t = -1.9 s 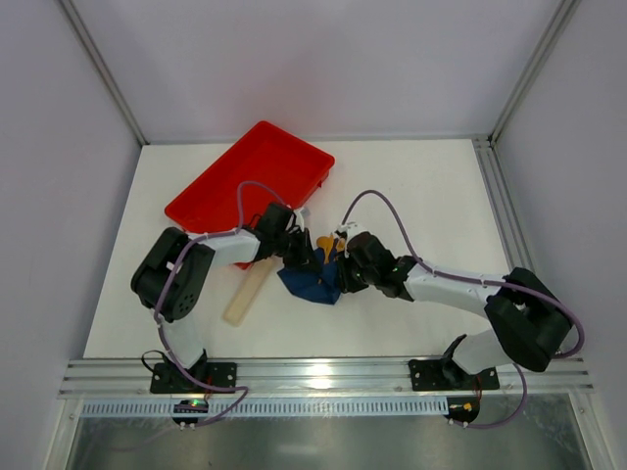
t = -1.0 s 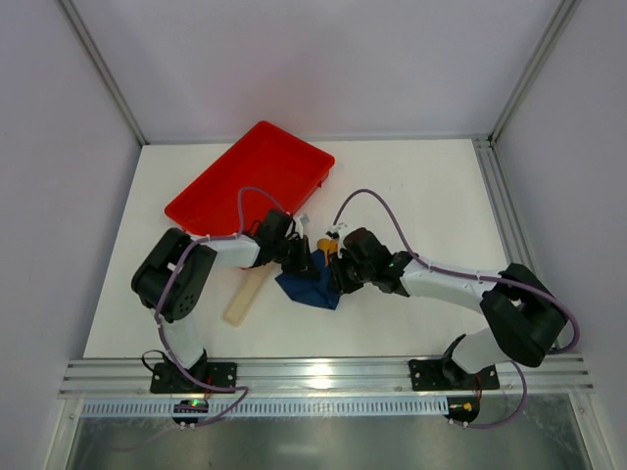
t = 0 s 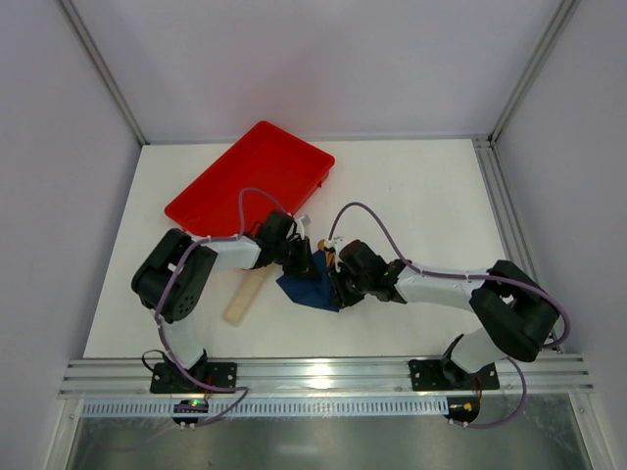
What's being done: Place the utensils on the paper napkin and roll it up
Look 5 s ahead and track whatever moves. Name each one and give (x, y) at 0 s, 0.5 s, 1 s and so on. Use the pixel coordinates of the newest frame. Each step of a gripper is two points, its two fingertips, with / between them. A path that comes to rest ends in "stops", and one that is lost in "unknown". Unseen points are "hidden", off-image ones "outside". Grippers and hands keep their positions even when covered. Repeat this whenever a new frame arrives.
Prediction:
robot's right gripper: (331, 302)/(337, 299) (332, 305)/(337, 302) (334, 303)/(338, 300) (337, 269)/(342, 268) (342, 271)/(346, 270) (325, 252)/(325, 252) (325, 256)/(326, 256) (329, 256)/(330, 256) (332, 256)/(333, 256) (334, 262)/(334, 262) (332, 297)/(332, 297)

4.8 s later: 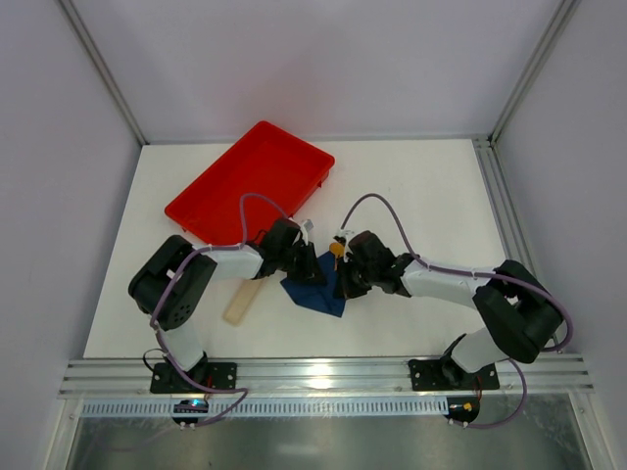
robot's right gripper: (335, 295)/(335, 294) (332, 299)/(332, 299) (332, 299)/(333, 299) (333, 299)/(333, 299) (334, 299)/(334, 299) (328, 297)/(329, 297) (326, 311)/(327, 311) (328, 313)/(328, 313) (333, 319)/(333, 319) (329, 309)/(329, 309) (331, 311)/(331, 311)

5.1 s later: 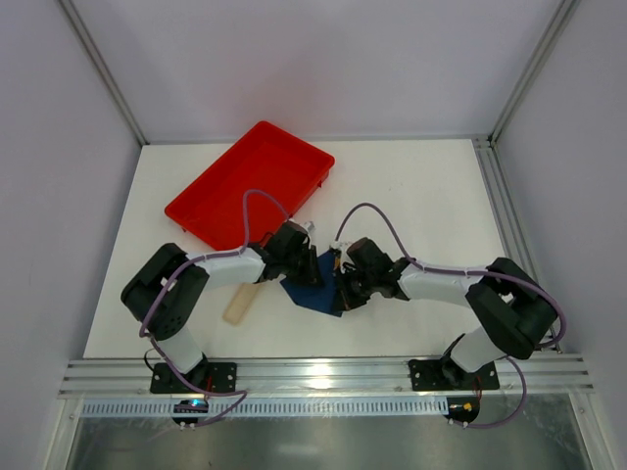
dark blue paper napkin: (317, 285) (325, 286) (327, 287) (327, 287) (326, 286) (326, 285) (326, 284) (326, 284) (327, 284) stops
robot's left gripper: (318, 285)/(323, 284) (324, 288)/(328, 286) (325, 288)/(329, 286) (325, 287)/(329, 286) (307, 278)/(319, 275) (283, 298)/(298, 294) (302, 299)/(315, 295) (305, 298)/(317, 293) (304, 296)/(317, 291) (300, 291)/(314, 286) (313, 285)/(318, 284)
robot's right gripper: (333, 310)/(333, 310) (345, 295)/(345, 295) (336, 275)/(337, 275) stops

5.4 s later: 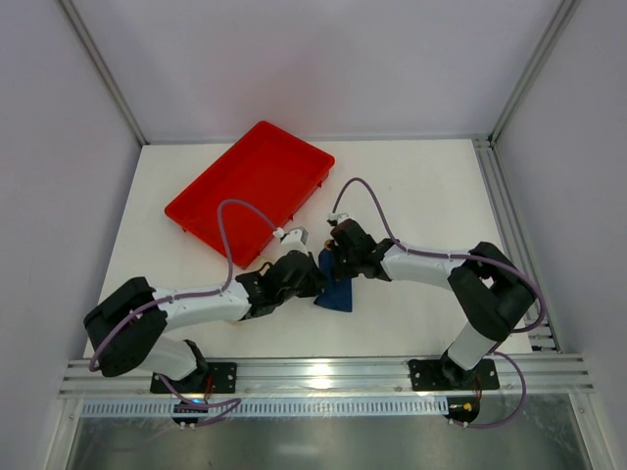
robot's left gripper: (326, 280)/(326, 280) (334, 281)/(334, 281) (321, 282)/(329, 280) (305, 297)/(319, 295) (330, 295)/(337, 295) (322, 306)/(327, 306) (319, 309)/(325, 309) (328, 312)/(332, 312) (325, 314)/(330, 314) (317, 309)/(322, 309) (304, 313)/(316, 313)

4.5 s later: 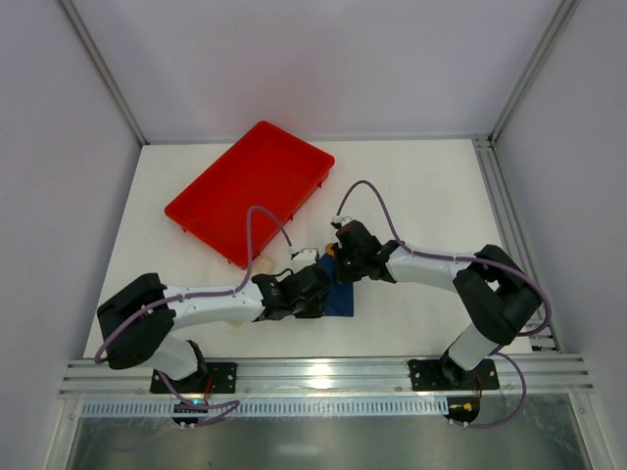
robot's left gripper: (317, 309)/(322, 309) (306, 314)/(317, 313) (282, 297)/(301, 293) (299, 296)/(317, 289) (318, 306)/(334, 300) (294, 307)/(311, 299) (301, 303)/(316, 296) (290, 305)/(310, 299) (304, 304)/(323, 297) (316, 304)/(333, 297) (296, 300)/(315, 292)

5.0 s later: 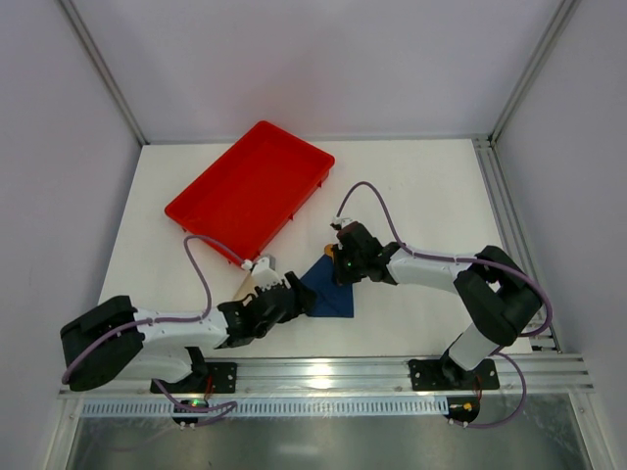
dark blue paper napkin: (329, 289) (329, 289) (331, 288) (333, 288) (335, 287) (336, 287) (337, 287) (339, 286) stops
robot's left gripper: (296, 300)/(314, 293) (301, 297)/(318, 293) (308, 289)/(324, 287) (324, 283)/(326, 282) (333, 286)/(333, 286) (335, 280)/(335, 280) (338, 277)/(338, 277) (338, 276)/(338, 276) (336, 275)/(336, 275) (342, 269)/(342, 269) (344, 269)/(344, 269)
robot's right gripper: (334, 280)/(334, 280) (334, 280)/(334, 280) (334, 280)/(334, 280) (334, 280)/(334, 280) (334, 280)/(334, 280) (334, 280)/(334, 280) (334, 280)/(334, 280) (334, 280)/(334, 280) (342, 269)/(342, 269) (337, 287)/(337, 287) (335, 288)/(335, 288)

